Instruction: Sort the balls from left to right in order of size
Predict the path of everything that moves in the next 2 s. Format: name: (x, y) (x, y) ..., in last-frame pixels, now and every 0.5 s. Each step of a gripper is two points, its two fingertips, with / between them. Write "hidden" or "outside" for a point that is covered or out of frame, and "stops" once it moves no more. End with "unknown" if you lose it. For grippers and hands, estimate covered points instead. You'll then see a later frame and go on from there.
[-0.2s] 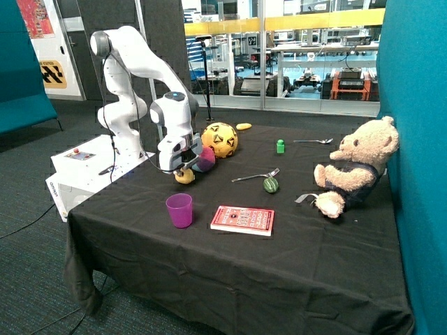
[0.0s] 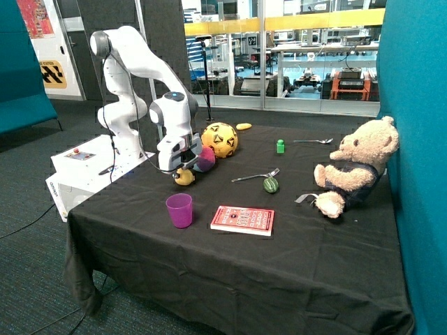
gripper: (180, 175)/(188, 170) (179, 175)/(188, 169) (181, 166)/(190, 160) (178, 156)/(186, 150) (175, 149)/(183, 143)

